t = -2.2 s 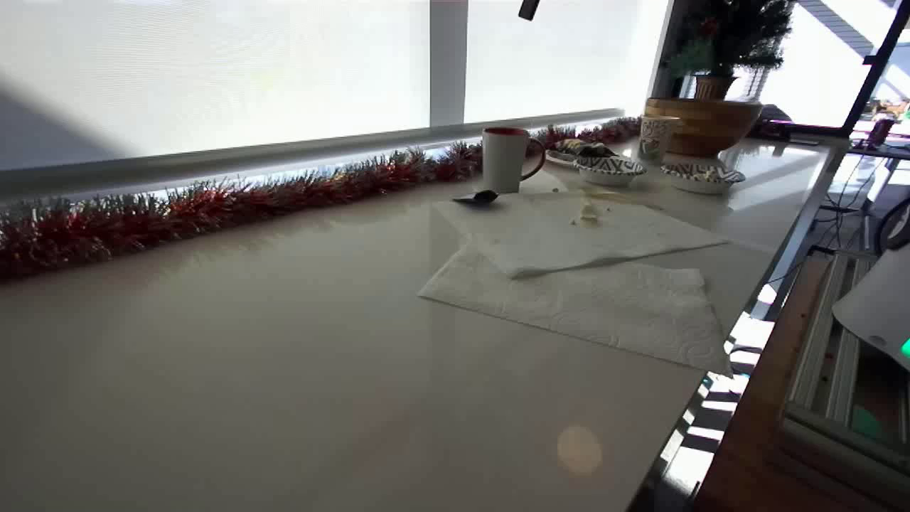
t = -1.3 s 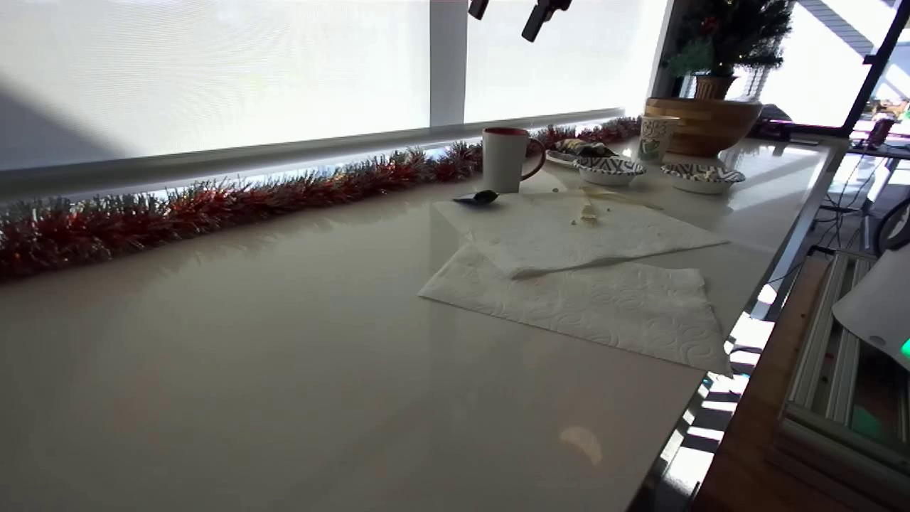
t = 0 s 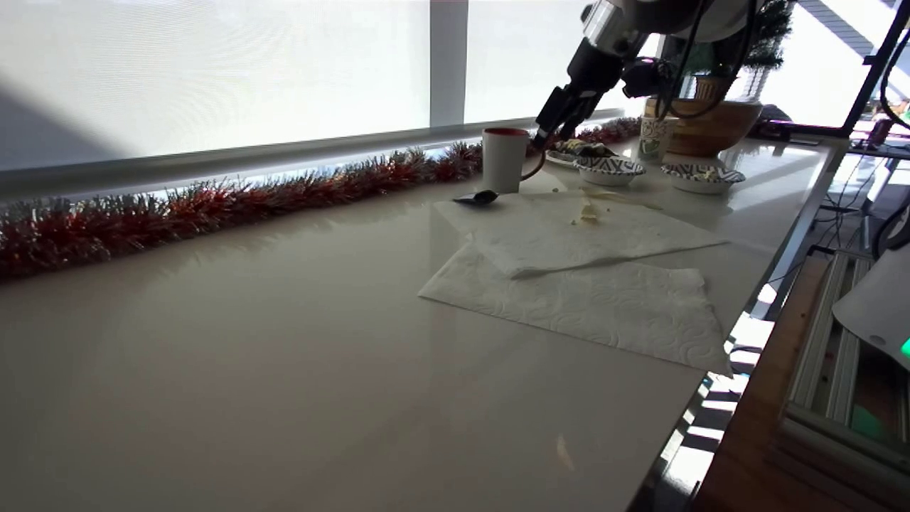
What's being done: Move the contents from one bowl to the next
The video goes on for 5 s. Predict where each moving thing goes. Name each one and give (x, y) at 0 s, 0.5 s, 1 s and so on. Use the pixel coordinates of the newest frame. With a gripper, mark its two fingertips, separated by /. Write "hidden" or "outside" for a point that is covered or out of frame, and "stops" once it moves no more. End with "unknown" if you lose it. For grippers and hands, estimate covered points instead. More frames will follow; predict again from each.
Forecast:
gripper: (561, 138)/(537, 147) (552, 140)/(528, 149) (571, 149)/(549, 161) (560, 153)/(540, 166) (559, 158)/(542, 173) (570, 168)/(553, 181) (586, 183)/(568, 194) (610, 187)/(591, 196) (636, 186)/(621, 190) (643, 172)/(633, 174) (638, 171)/(630, 173)

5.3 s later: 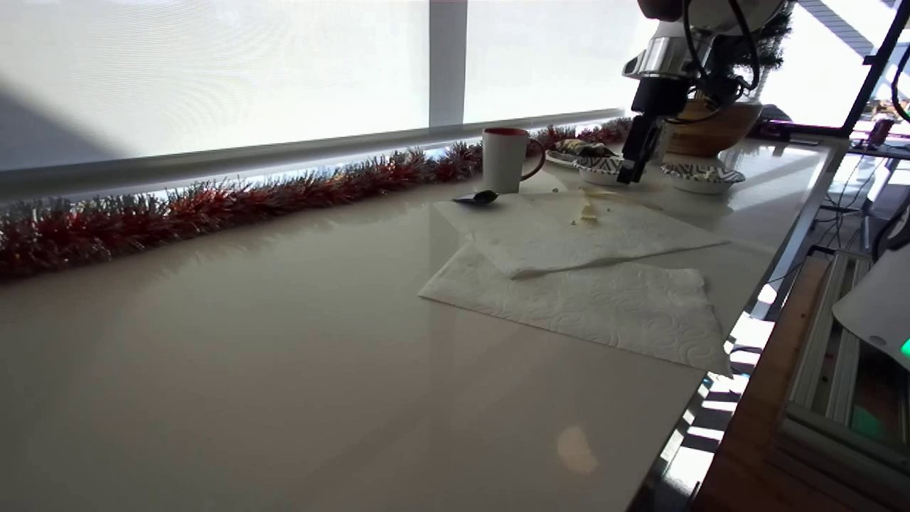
wooden spoon: (617, 199) (617, 199) (615, 196) (613, 191) (611, 186) (596, 172) (577, 154) (566, 164) (559, 178) stops
gripper: (633, 181)/(624, 183) (640, 190)/(627, 194) (628, 191)/(620, 194) (621, 197)/(611, 202) (613, 191)/(611, 192) (601, 167)/(598, 168) (576, 155)/(573, 156) (562, 161)/(559, 162) (559, 177)/(555, 178) (557, 172)/(545, 176) (558, 164)/(539, 171)

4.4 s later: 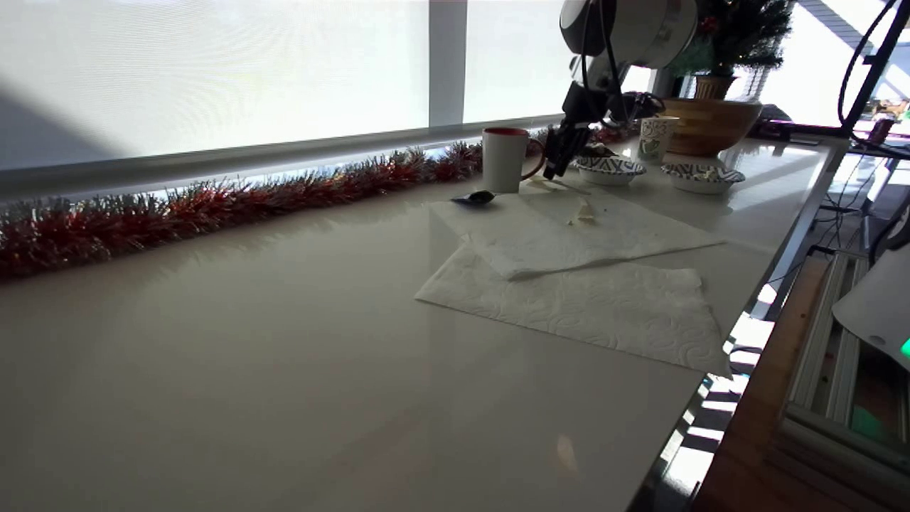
wooden spoon: (557, 183) (556, 183) (556, 183) (556, 183) (556, 183) (556, 183) (556, 183) (557, 163) (585, 162) (630, 147) (680, 126)
gripper: (557, 174)/(548, 177) (559, 166)/(540, 173) (558, 158)/(538, 164) (566, 161)/(542, 167) (565, 160)/(539, 166) (560, 174)/(544, 177) (558, 180)/(549, 182) (553, 165)/(549, 166) (570, 160)/(567, 160) (624, 153)/(622, 153) (691, 123)/(691, 120)

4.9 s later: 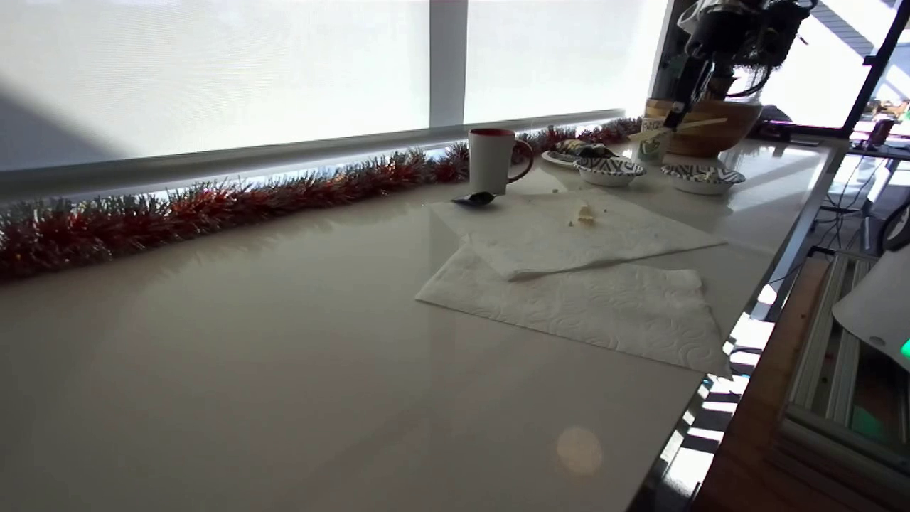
wooden spoon: (677, 128) (689, 122) (717, 132) (740, 141) (741, 151) (732, 161) (723, 169) (715, 168) (709, 168) stops
spoonful of popcorn: (704, 174) (704, 174) (704, 174) (704, 174) (703, 174) (701, 175) (698, 175) (691, 173) (686, 172) stops
gripper: (672, 130)/(672, 128) (690, 123)/(690, 120) (714, 136)/(713, 133) (745, 145)/(743, 142) (733, 160)/(729, 157) (725, 174)/(722, 172) (721, 174)/(717, 172) (713, 171)/(709, 170) (708, 171)/(704, 170) stops

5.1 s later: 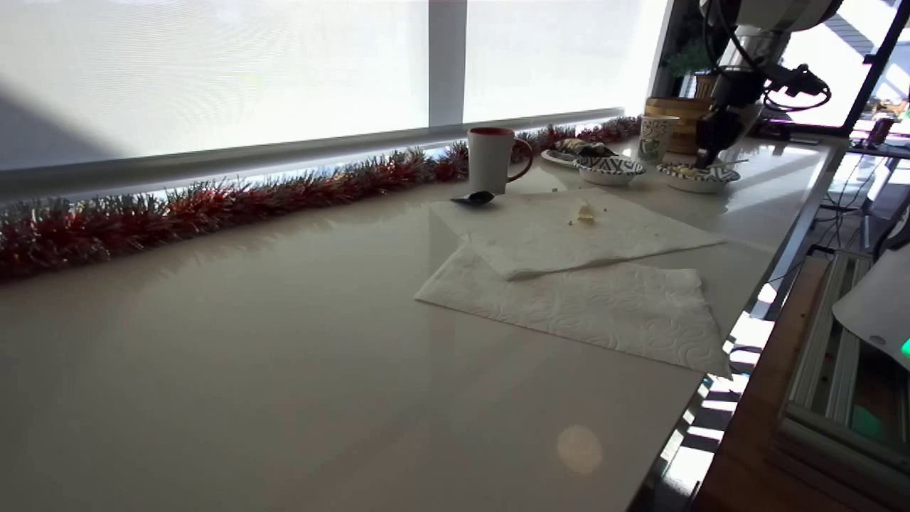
wooden spoon: (705, 168) (712, 166) (719, 159) (702, 133) (669, 121) (647, 125) (649, 130) (653, 129) (654, 123) stops
spoonful of popcorn: (681, 171) (684, 168) (689, 161) (673, 133) (643, 120) (621, 126) (622, 134) (621, 149) (616, 166) stops
gripper: (704, 169)/(701, 169) (708, 167)/(706, 168) (718, 161)/(716, 162) (713, 134)/(712, 135) (667, 117)/(667, 119) (644, 122)/(644, 124) (651, 131)/(652, 131) (658, 124)/(658, 122) stops

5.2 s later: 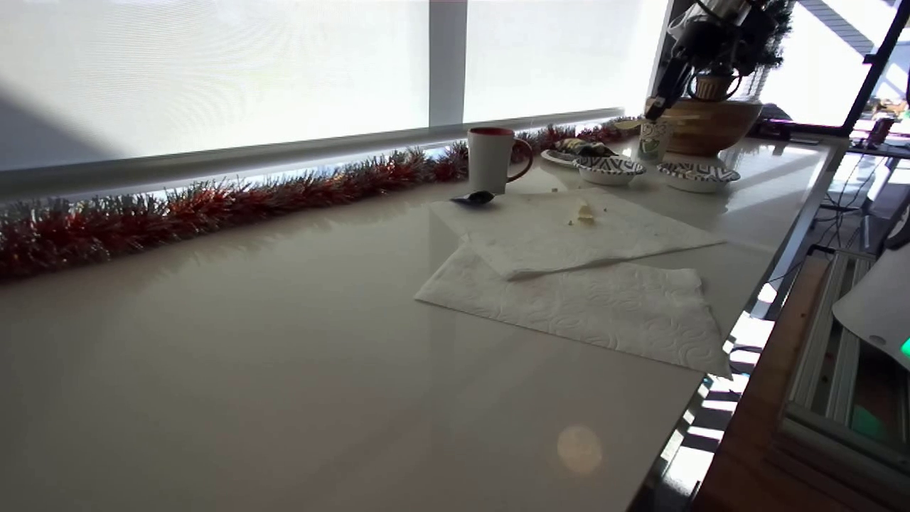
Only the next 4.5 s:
wooden spoon: (653, 121) (668, 122) (683, 124) (710, 129) (739, 128) (744, 119) (736, 121) (729, 129) (693, 126) (634, 119)
gripper: (653, 123)/(653, 121) (664, 122)/(663, 122) (680, 122)/(678, 122) (709, 127)/(705, 127) (738, 129)/(733, 131) (739, 117)/(736, 121) (726, 117)/(724, 122) (721, 128)/(720, 133) (688, 123)/(686, 126) (628, 114)/(627, 117)

